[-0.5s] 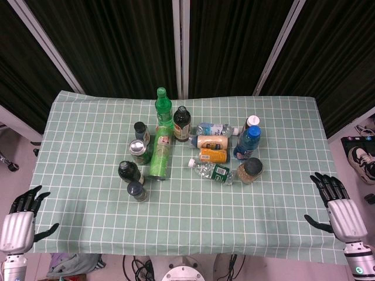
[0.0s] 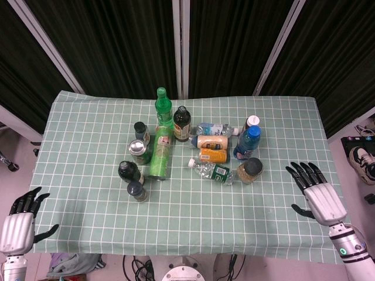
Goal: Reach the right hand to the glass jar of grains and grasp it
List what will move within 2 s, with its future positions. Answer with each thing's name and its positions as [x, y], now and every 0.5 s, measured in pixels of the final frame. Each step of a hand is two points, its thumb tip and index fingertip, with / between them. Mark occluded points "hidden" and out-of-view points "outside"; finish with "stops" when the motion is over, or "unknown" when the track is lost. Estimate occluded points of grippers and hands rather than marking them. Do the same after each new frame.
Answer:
glass jar of grains with black lid: [250, 170] [250, 170] [249, 171] [238, 175] [203, 181]
clear water bottle with green label: [212, 172] [212, 172] [211, 172] [205, 178] [197, 190]
left robot hand: [59, 225]/[49, 194] [54, 229]/[44, 199] [51, 231]/[40, 200] stops
right robot hand: [292, 205]/[286, 167] [254, 184]/[240, 167] [242, 182]/[228, 167] [231, 184]/[218, 174] [197, 190]/[183, 178]

